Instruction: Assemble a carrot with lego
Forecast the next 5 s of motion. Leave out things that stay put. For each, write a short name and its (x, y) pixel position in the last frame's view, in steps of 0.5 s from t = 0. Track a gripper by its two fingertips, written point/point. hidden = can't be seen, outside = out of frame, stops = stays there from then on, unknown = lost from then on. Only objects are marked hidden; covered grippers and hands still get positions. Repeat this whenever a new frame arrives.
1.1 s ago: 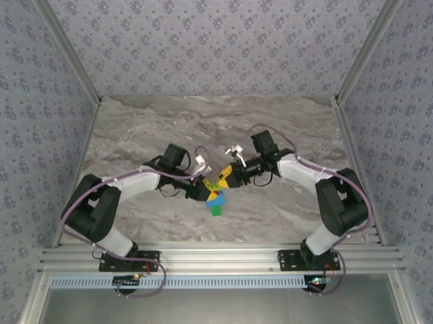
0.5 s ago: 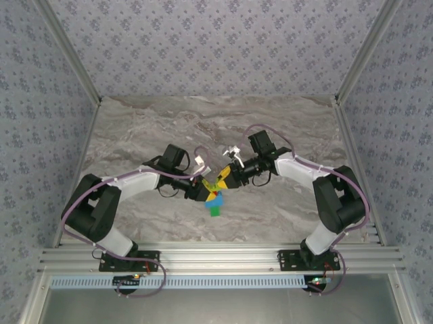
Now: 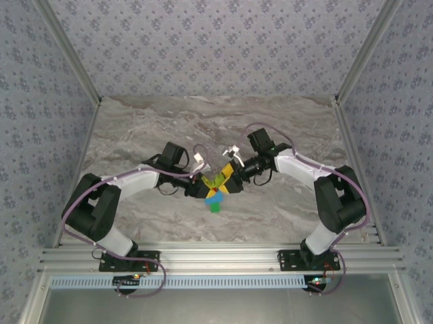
multicolored lego brick assembly: (215, 193) (216, 187) (217, 185) (217, 184) (217, 185) (216, 183) (212, 177) stops
robot's left gripper: (213, 189)/(214, 193) (215, 185)/(217, 190) (213, 177)/(217, 186) (212, 173)/(217, 186) (214, 171)/(221, 187) (211, 166)/(219, 184) (211, 150)/(220, 168) (165, 140)/(187, 153) (124, 162)/(148, 160) (119, 162)/(141, 158) (125, 156)/(147, 154)
robot's right gripper: (219, 188)/(220, 178) (227, 173)/(234, 159) (234, 178)/(245, 165) (234, 177)/(245, 164) (234, 177)/(245, 164) (234, 177)/(245, 164) (234, 177)/(244, 165) (249, 165)/(268, 156) (293, 161)/(317, 165) (290, 156)/(314, 158) (289, 155)/(312, 156)

